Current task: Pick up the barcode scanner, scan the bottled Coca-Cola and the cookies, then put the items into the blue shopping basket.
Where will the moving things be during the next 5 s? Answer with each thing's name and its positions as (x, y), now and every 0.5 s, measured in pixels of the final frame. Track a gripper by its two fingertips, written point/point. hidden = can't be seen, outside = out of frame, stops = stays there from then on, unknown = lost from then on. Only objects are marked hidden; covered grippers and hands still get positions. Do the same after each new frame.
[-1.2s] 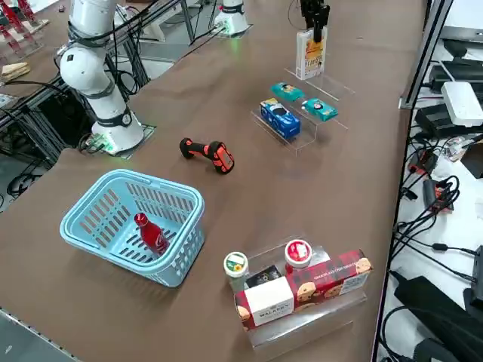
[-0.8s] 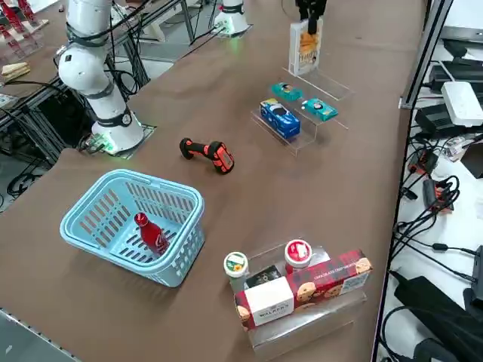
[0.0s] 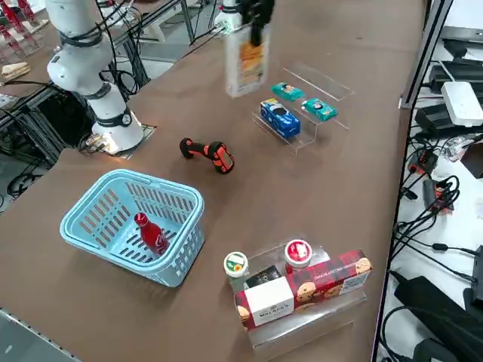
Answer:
white and orange cookie box: (248, 60) (177, 115) (131, 155) (110, 178) (108, 194) (115, 206) (133, 213) (137, 216) stops
gripper: (252, 46)/(244, 38) (179, 105)/(170, 94) (118, 160)/(112, 148) (104, 174)/(98, 162) (102, 187)/(97, 176) (112, 205)/(107, 192) (118, 215)/(109, 195) (119, 211)/(108, 185) (154, 146)/(141, 122) (195, 84)/(186, 61) (216, 43)/(220, 25)

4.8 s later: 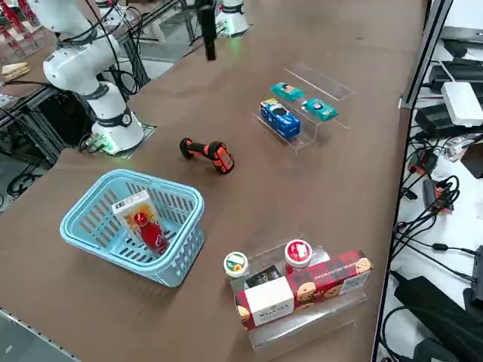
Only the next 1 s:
gripper: (211, 59)/(207, 39) (218, 35)/(229, 19) (221, 27)/(236, 13)

